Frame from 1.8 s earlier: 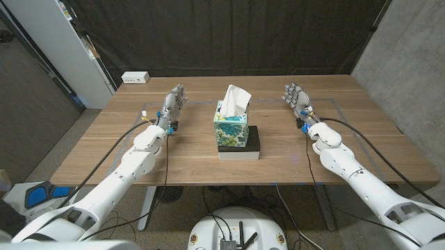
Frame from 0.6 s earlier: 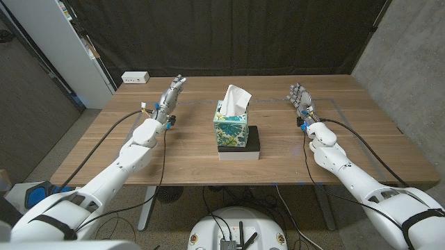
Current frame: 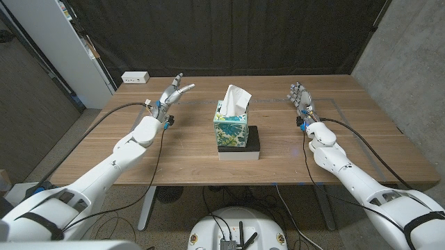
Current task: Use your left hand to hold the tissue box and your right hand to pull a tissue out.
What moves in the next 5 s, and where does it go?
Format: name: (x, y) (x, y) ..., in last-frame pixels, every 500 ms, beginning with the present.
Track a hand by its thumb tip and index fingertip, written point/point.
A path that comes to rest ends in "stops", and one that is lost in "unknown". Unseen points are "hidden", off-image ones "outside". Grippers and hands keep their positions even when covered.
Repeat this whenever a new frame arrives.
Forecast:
left robot hand: (194, 85)/(182, 74) (197, 87)/(184, 74) (198, 90)/(185, 76) (198, 92)/(184, 78) (198, 95)/(184, 80) (198, 99)/(184, 83) (198, 102)/(184, 87) (199, 106)/(185, 90) (199, 110)/(186, 94) (201, 113)/(187, 97) (201, 116)/(188, 100)

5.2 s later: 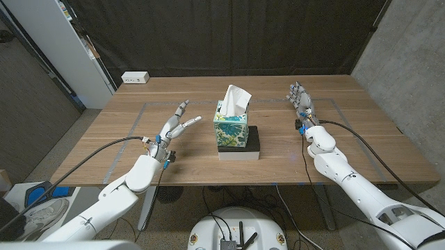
left robot hand: (201, 117)/(188, 101) (202, 120)/(191, 103) (201, 123)/(191, 105) (200, 125)/(191, 106) (201, 127)/(194, 108) (205, 129)/(202, 109) (211, 132)/(211, 110) (214, 133)/(215, 110) (217, 134)/(218, 110) (219, 133)/(220, 111) (219, 131)/(219, 109)

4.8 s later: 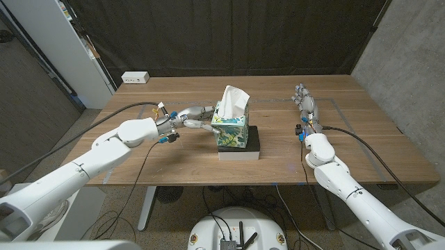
floral tissue box: (230, 124) (229, 122) (228, 119) (227, 115) (226, 110) (225, 106) stops
white tissue: (233, 103) (232, 99) (232, 96) (231, 90) (229, 84) (228, 80) stops
left robot hand: (220, 132)/(220, 110) (218, 128)/(218, 107) (217, 125)/(217, 104) (217, 120)/(216, 99) (216, 115)/(215, 95) (216, 112)/(214, 91) stops
right robot hand: (300, 90)/(301, 84) (299, 89)/(300, 83) (298, 89)/(300, 82) (298, 88)/(300, 82) (299, 88)/(300, 82) (299, 87)/(301, 81) (299, 87)/(300, 81) (300, 89)/(301, 83) (302, 92)/(303, 85) (304, 94)/(305, 88) (306, 97)/(307, 91)

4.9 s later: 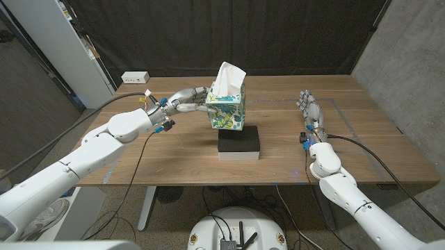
right robot hand: (305, 97)/(307, 90) (307, 100)/(309, 93) (310, 103)/(312, 97) (312, 107)/(314, 100) (315, 110)/(317, 103) (318, 114)/(319, 106) (320, 117)/(322, 109) (320, 117)/(322, 110) (320, 113)/(321, 106) (318, 107)/(319, 99) (317, 101)/(318, 91)

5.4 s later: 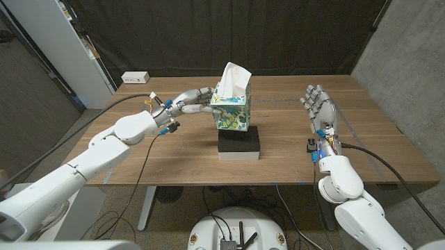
right robot hand: (317, 95)/(318, 85) (317, 87)/(318, 77) (318, 81)/(319, 70) (319, 74)/(320, 63) (320, 68)/(321, 58) (316, 63)/(318, 54) (307, 59)/(310, 52) (300, 58)/(304, 50) (297, 58)/(301, 50) (291, 58)/(296, 49) (282, 56)/(286, 46)

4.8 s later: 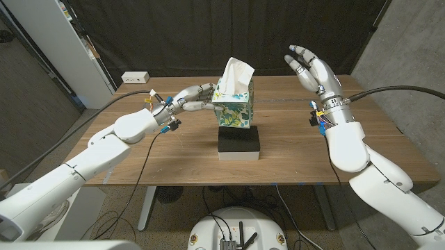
right robot hand: (286, 56)/(290, 47) (277, 55)/(281, 45) (267, 55)/(270, 44) (258, 57)/(261, 45) (249, 59)/(252, 47) (243, 63)/(244, 53) (239, 66)/(241, 60) (240, 70)/(242, 64) (244, 77)/(246, 70) stops

